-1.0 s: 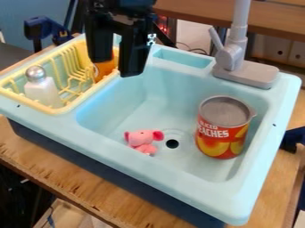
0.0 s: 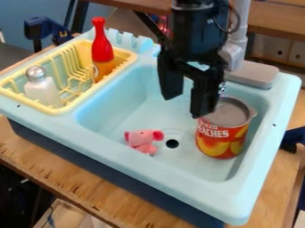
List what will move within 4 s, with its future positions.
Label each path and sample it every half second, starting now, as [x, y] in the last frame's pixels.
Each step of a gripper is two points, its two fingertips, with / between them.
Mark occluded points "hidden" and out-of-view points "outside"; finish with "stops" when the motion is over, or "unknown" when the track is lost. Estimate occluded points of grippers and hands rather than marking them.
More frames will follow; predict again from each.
can of sliced peaches: [223, 127] [223, 127] [223, 127] [222, 127] [215, 126] [201, 121] [171, 104] [153, 97] [149, 99]
black robot gripper: [173, 97]/[201, 115] [200, 96]/[227, 117] [209, 99]/[235, 121] [209, 107]/[236, 129] [204, 112]/[231, 135] [187, 105]/[216, 132] [153, 82]/[183, 107] [129, 72]/[160, 93] [122, 73]/[155, 90]

